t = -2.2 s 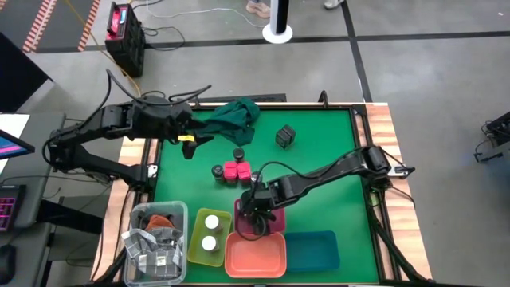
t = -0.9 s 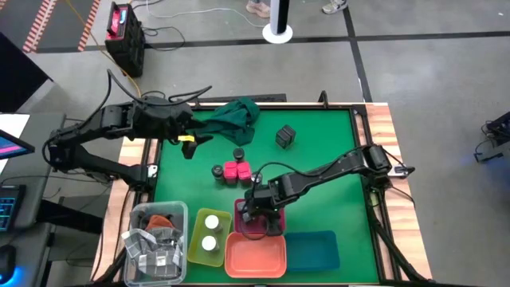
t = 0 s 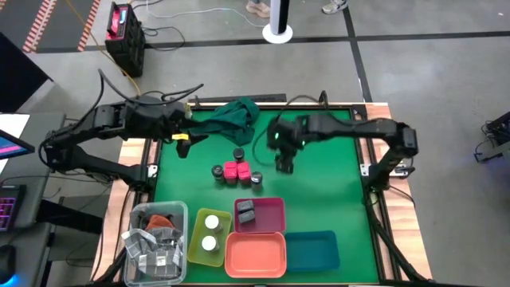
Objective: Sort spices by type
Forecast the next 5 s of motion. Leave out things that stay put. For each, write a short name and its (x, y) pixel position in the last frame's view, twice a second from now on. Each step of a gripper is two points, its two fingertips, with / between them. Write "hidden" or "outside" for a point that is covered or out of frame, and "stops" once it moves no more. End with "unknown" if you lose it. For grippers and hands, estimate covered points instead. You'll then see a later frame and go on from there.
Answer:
dark grey spice box: hidden (288, 135) (290, 137) (292, 139) (297, 147) (299, 147) (298, 147) (294, 149) (298, 154) (298, 171) (293, 181)
robot's right gripper: (275, 161)/(277, 148) (288, 133)/(293, 122) (281, 125)/(288, 115) (290, 129)/(297, 119) (293, 137)/(300, 127) (300, 149)/(308, 138) (296, 150)/(306, 136) (294, 153)/(303, 141) (299, 154)/(303, 148) (298, 172)/(301, 165) (297, 181)/(299, 173)

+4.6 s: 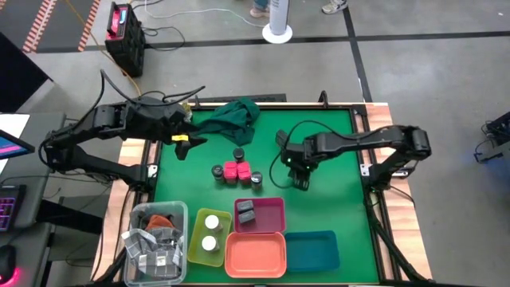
dark grey spice box: (298, 175) (292, 182) (285, 190) (278, 197) (270, 204) stops
robot's left gripper: (201, 129)/(207, 139) (203, 128)/(209, 138) (203, 126)/(210, 138) (209, 137)/(217, 149) (211, 152)/(215, 164) (208, 153)/(212, 164) (207, 151)/(210, 163) (207, 155)/(210, 166) stops
robot's right gripper: (297, 175)/(299, 168) (295, 183)/(297, 176) (284, 191)/(286, 183) (272, 203)/(272, 194) (271, 206)/(270, 197) (270, 207)/(270, 194) (266, 165)/(270, 153) (274, 139)/(285, 125) (279, 138)/(290, 125) (278, 141)/(287, 131) (280, 143)/(284, 138)

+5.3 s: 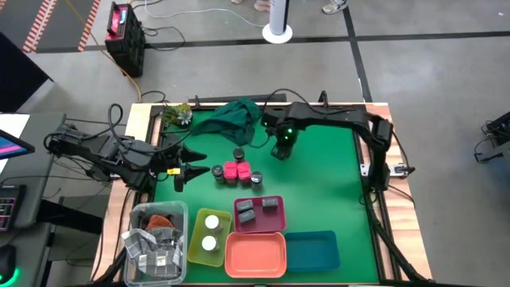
dark grey spice box: (284, 147) (280, 190) (274, 207) (272, 215) stops
robot's left gripper: (207, 157)/(210, 168) (206, 148)/(210, 158) (208, 123)/(213, 130) (209, 144)/(216, 152) (211, 164)/(217, 175) (213, 168)/(218, 180) (212, 168)/(216, 180) (212, 166)/(216, 180) (216, 159)/(219, 176) (219, 164)/(221, 180) (218, 165)/(220, 174)
robot's right gripper: (282, 150)/(286, 144) (280, 191)/(280, 182) (275, 218)/(273, 209) (271, 217)/(269, 205) (270, 213)/(269, 200) (271, 184)/(271, 171) (271, 178)/(273, 165) (269, 183)/(271, 170) (273, 183)/(274, 170) (276, 181)/(277, 168) (286, 163)/(288, 150)

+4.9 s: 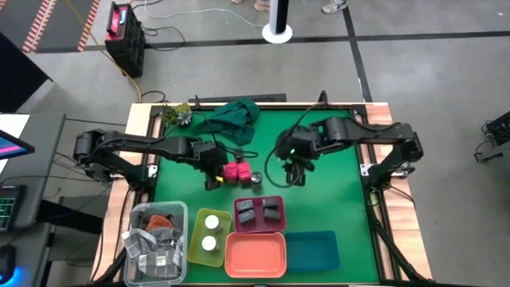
black-lidded spice jar: (218, 174) (226, 172) (260, 184) (281, 200) (291, 218) (300, 235) (298, 240) (294, 242) stops
robot's left gripper: (219, 166)/(221, 175) (218, 159)/(222, 169) (257, 172)/(259, 183) (283, 189)/(286, 201) (297, 196)/(300, 208) (298, 221)/(299, 232) (296, 231)/(295, 242) (292, 232)/(290, 244) (294, 231)/(289, 245) (287, 205)/(285, 221) (249, 165)/(252, 179)
robot's right gripper: (283, 168)/(285, 154) (293, 153)/(297, 141) (304, 132)/(309, 123) (310, 126)/(316, 117) (325, 115)/(332, 107) (323, 115)/(330, 108) (317, 115)/(324, 108) (317, 114)/(324, 107) (317, 114)/(324, 107) (317, 114)/(324, 107) (292, 138)/(296, 129)

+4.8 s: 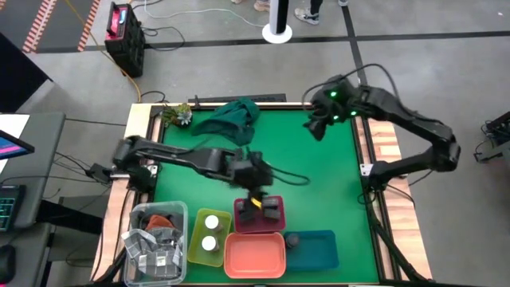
black-lidded spice jar: hidden (257, 181) (257, 181) (257, 181) (257, 181) (257, 181) (259, 175) (275, 164) (297, 187) (319, 234) (315, 247)
robot's left gripper: (268, 178)/(268, 193) (236, 148)/(241, 160) (233, 130)/(240, 141) (209, 134)/(216, 141) (202, 133)/(210, 140) (202, 135)/(209, 142) (202, 135)/(210, 142) (200, 131)/(208, 138) (202, 127)/(211, 133) (218, 125)/(228, 130) (222, 131)/(229, 135)
robot's right gripper: (303, 125)/(309, 117) (284, 154)/(287, 144) (269, 174)/(272, 161) (257, 181)/(259, 164) (255, 187)/(255, 169) (254, 191)/(255, 175) (255, 184)/(256, 172) (267, 170)/(269, 159) (297, 187)/(299, 175) (328, 240)/(326, 225) (311, 261)/(308, 246)

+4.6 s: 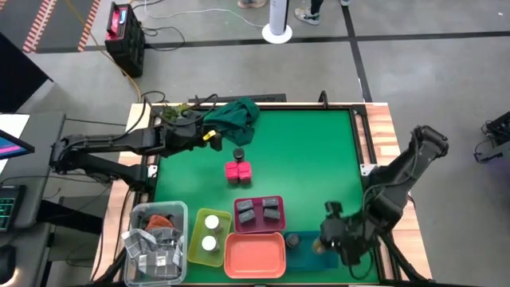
black-lidded spice jar: (324, 244) (312, 248) (301, 251) (292, 254) stops
robot's left gripper: (219, 126)/(228, 129) (222, 133)/(228, 138) (215, 136)/(221, 140) (214, 136)/(220, 141) (212, 137)/(219, 142) (208, 141)/(215, 146) (205, 149)/(210, 157) (197, 136)/(204, 142) (200, 138)/(208, 144) stops
robot's right gripper: (326, 249)/(323, 233) (307, 261)/(305, 245) (295, 263)/(293, 247) (292, 266)/(291, 247) (276, 235)/(275, 216) (243, 176)/(244, 159) (234, 151)/(241, 138) (229, 150)/(235, 136) (231, 159)/(236, 142) (233, 164)/(237, 147) (236, 159)/(240, 148)

